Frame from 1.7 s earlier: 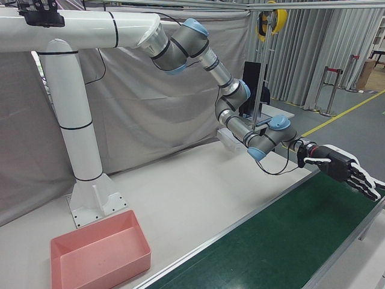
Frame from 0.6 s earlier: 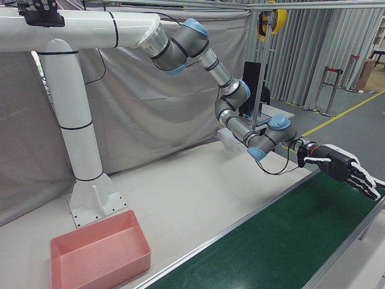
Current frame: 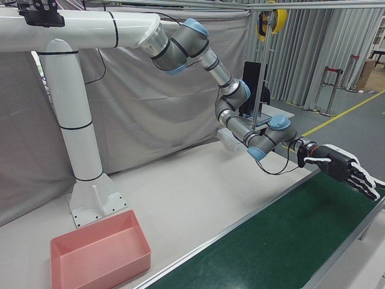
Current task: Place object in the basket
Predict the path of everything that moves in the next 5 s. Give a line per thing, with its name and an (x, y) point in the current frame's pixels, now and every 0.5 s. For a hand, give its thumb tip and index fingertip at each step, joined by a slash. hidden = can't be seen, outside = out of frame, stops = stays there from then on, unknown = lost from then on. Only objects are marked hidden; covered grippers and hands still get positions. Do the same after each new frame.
five-fingered robot hand: (305, 160)/(384, 187) (305, 159)/(384, 187) (305, 159)/(384, 187) (305, 159)/(384, 187) (305, 159)/(384, 186) (305, 158)/(384, 186) (305, 159)/(384, 186) (305, 159)/(384, 186) (305, 159)/(384, 186) (303, 161)/(384, 191) (297, 172)/(382, 208)

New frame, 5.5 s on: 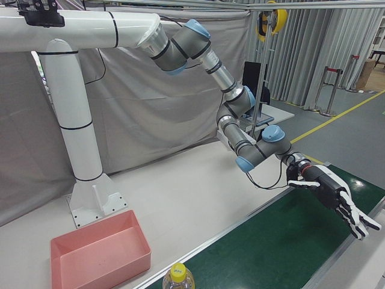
drink bottle with yellow cap: (179, 284) (195, 277) (211, 271) (225, 264) (227, 259) (213, 259) (190, 256) (148, 243) (106, 231) (98, 236) (101, 248)
five-fingered robot hand: (289, 183)/(380, 228) (266, 198)/(351, 254) (242, 213)/(322, 280) (221, 223)/(285, 288) (204, 231)/(248, 285) (194, 240)/(219, 277) (174, 242)/(184, 267) (134, 228)/(137, 251) (93, 214)/(90, 236) (84, 210)/(73, 235) (85, 208)/(68, 240)

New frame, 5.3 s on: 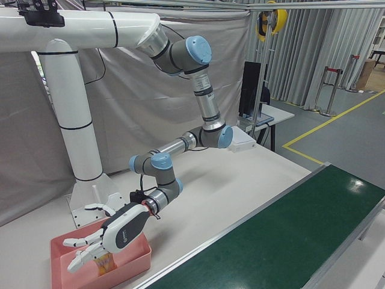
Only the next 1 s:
five-fingered robot hand: (86, 207)/(64, 243) (94, 192)/(66, 239) (101, 179)/(67, 235)

